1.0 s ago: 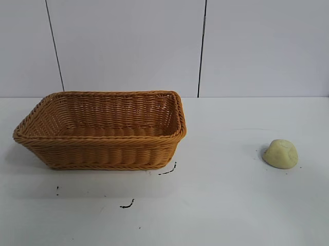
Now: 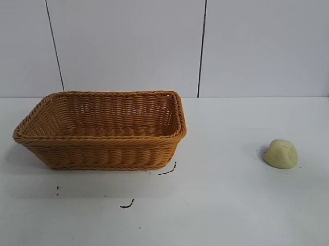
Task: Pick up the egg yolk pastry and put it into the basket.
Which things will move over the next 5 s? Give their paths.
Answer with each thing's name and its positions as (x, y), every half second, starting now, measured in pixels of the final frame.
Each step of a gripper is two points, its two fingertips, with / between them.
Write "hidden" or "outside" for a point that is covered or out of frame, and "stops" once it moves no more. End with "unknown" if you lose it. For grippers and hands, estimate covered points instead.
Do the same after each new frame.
pale yellow egg yolk pastry: (281, 154) (281, 154) (281, 154) (281, 154) (281, 154) (281, 143) (282, 111) (269, 67) (204, 60) (118, 91) (114, 124)
black robot gripper: outside outside (285, 70)/(328, 70) (255, 109)/(301, 109) (255, 147)/(301, 146) (260, 146)/(301, 143) (270, 116)/(297, 110) (262, 73)/(282, 66) (197, 66)/(215, 59) (112, 98)/(128, 90) (105, 120)/(129, 113)

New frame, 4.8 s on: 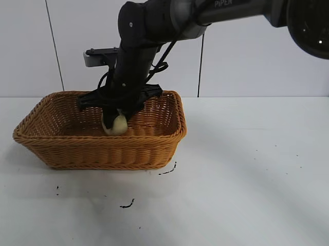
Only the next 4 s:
black robot gripper: (108, 128)/(124, 121) (101, 104)/(142, 96) (167, 87)/(209, 82) (234, 69)/(275, 69) (276, 52)/(319, 53) outside outside outside outside

